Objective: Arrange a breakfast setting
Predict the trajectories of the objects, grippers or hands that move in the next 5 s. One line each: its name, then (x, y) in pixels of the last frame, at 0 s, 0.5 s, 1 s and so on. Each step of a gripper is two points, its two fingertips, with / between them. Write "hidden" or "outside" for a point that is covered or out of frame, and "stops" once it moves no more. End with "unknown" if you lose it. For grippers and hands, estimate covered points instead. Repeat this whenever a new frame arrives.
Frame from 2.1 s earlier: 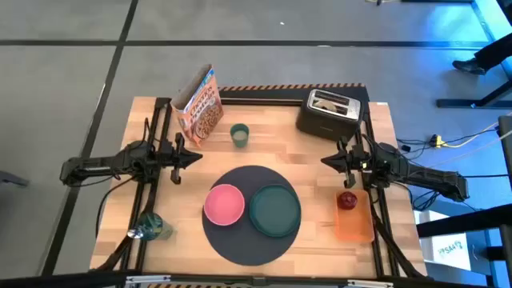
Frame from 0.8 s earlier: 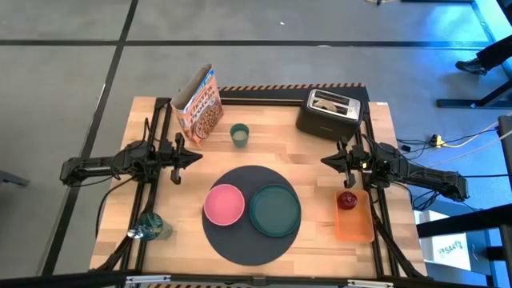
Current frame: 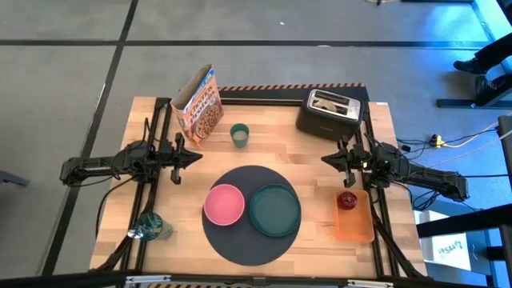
Cheerios cereal box: (198, 106) (198, 106) (198, 106) (198, 106) (198, 106) (203, 101) (209, 95) (216, 88) (235, 102) (245, 113) (253, 111)
robot's left gripper: (203, 157)/(203, 157) (202, 156)/(202, 156) (192, 151)/(192, 151) (180, 138)/(182, 140) (178, 128)/(188, 134) (185, 116)/(196, 123) (198, 112)/(201, 114) (204, 105)/(204, 105) (213, 110)/(213, 110) (221, 127)/(221, 127) (227, 125)/(227, 130)
robot's right gripper: (322, 159)/(322, 159) (326, 140)/(326, 140) (334, 132)/(332, 131) (332, 133)/(328, 131) (331, 135)/(327, 132) (330, 137)/(326, 134) (330, 139)/(325, 136) (332, 136)/(328, 130) (297, 122)/(298, 108) (276, 121)/(276, 106) (279, 112)/(279, 112)

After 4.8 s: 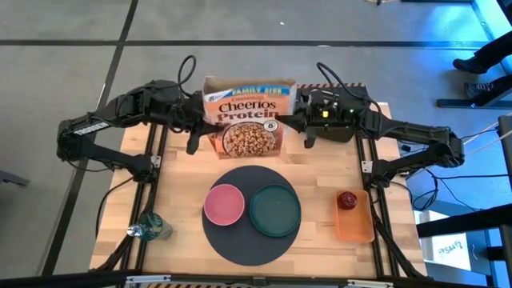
Cheerios cereal box: (249, 116) (260, 103) (266, 97) (264, 102) (240, 126) (223, 156) (215, 153) (207, 149) (195, 151) stops
robot's left gripper: (225, 127)/(225, 129) (223, 123)/(222, 134) (242, 126)/(241, 144) (246, 135)/(246, 144) (200, 140)/(199, 148) (183, 137)/(181, 144) (187, 121)/(183, 127) (181, 110)/(176, 116) (171, 118)/(166, 122) (177, 117)/(172, 120) (182, 118)/(177, 120)
robot's right gripper: (276, 118)/(276, 117) (294, 99)/(293, 99) (300, 92)/(300, 92) (299, 98)/(299, 98) (317, 101)/(316, 89) (325, 96)/(328, 86) (316, 99)/(319, 90) (316, 100)/(318, 92) (308, 102)/(312, 94) (302, 105)/(306, 97) (302, 105)/(306, 97)

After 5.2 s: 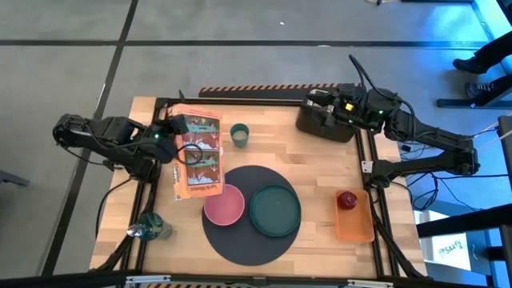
robot's left gripper: (184, 118)/(179, 119) (186, 120)/(181, 121) (191, 125)/(185, 125) (192, 125)/(186, 125) (190, 121)/(185, 121) (192, 123)/(186, 123) (191, 122)/(186, 122) (186, 120)/(181, 121) (188, 121)/(183, 121) (191, 123)/(186, 123) (192, 124)/(187, 124)

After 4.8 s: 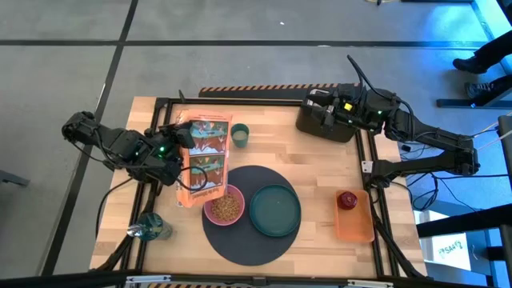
Cheerios cereal box: (203, 158) (205, 160) (205, 159) (205, 160) (206, 161) (205, 162) (204, 163) (204, 164) (204, 161) (201, 156) (199, 147)
robot's left gripper: (192, 124)/(186, 123) (193, 124)/(187, 124) (193, 124)/(187, 124) (193, 125)/(188, 125) (194, 125)/(188, 125) (193, 124)/(188, 124) (191, 122)/(186, 122) (190, 128)/(185, 129) (188, 125)/(183, 127) (180, 120)/(175, 124) (174, 120)/(171, 125)

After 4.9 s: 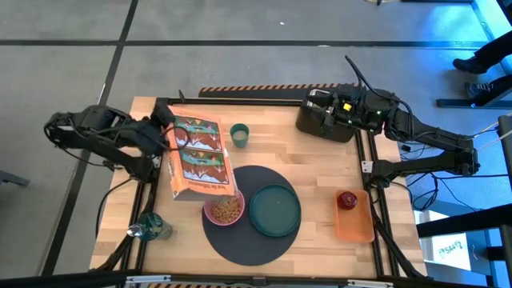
Cheerios cereal box: (201, 154) (192, 121) (186, 84) (187, 86) (186, 102) (185, 106) stops
robot's left gripper: (175, 119)/(171, 124) (173, 114)/(173, 122) (185, 104)/(189, 111) (191, 125)/(197, 128) (185, 134)/(191, 137) (184, 138)/(191, 141) (185, 133)/(197, 141) (180, 123)/(194, 133) (173, 112)/(186, 123) (181, 78)/(193, 96) (235, 95)/(242, 114)
robot's right gripper: (302, 106)/(307, 98) (303, 102)/(307, 94) (303, 104)/(306, 95) (301, 114)/(303, 105) (300, 119)/(303, 110) (300, 119)/(303, 110) (300, 119)/(303, 110) (300, 120)/(303, 110) (303, 116)/(307, 108) (308, 106)/(314, 99) (317, 94)/(323, 88)

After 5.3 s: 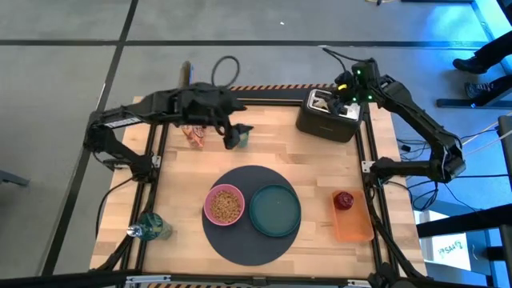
bagel half: (324, 107) (324, 107) (324, 106) (325, 96) (312, 102) (301, 108) (298, 113) (290, 137) (276, 188) (270, 207) (270, 210)
robot's left gripper: (247, 110)/(253, 128) (258, 123)/(264, 140) (257, 119)/(265, 135) (260, 114)/(270, 128) (276, 103)/(284, 112) (286, 104)/(290, 113) (286, 107)/(288, 109) (274, 140)/(274, 140) (270, 188)/(270, 188) (267, 199)/(268, 200) (264, 195)/(266, 200)
robot's right gripper: (325, 101)/(332, 94) (324, 105)/(329, 98) (325, 104)/(327, 101) (330, 89)/(331, 89) (321, 87)/(321, 87) (309, 97)/(309, 97) (307, 103)/(307, 102) (314, 99)/(313, 90) (317, 102)/(317, 93) (317, 107)/(317, 99) (318, 103)/(322, 96)

